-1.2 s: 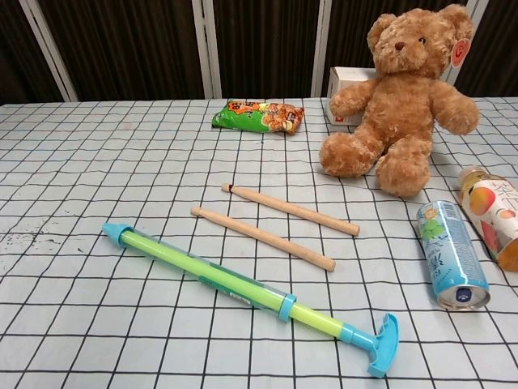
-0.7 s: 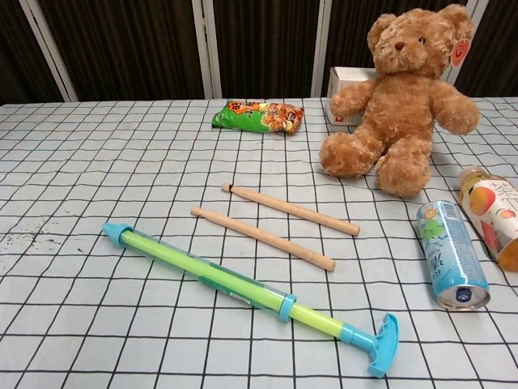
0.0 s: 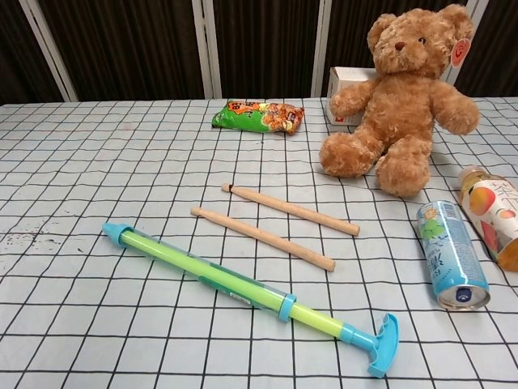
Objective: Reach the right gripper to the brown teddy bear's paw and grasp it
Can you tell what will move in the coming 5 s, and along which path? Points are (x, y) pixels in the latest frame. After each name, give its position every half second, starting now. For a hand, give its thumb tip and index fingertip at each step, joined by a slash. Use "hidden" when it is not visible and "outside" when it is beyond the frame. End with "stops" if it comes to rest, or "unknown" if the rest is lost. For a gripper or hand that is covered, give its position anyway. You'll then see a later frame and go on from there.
brown teddy bear: (402, 104) (402, 104) (400, 103) (397, 102) (395, 101) (396, 101) (395, 101) (392, 100) (393, 100) (398, 102) (402, 104)
right robot hand: outside (499, 153)/(500, 132) (470, 137)/(474, 112) (444, 124)/(452, 98) (439, 111)/(452, 91) (440, 107)/(453, 90) (440, 107)/(451, 90) (438, 105)/(449, 85) (439, 104)/(450, 85) (444, 109)/(454, 90) (450, 117)/(461, 96)

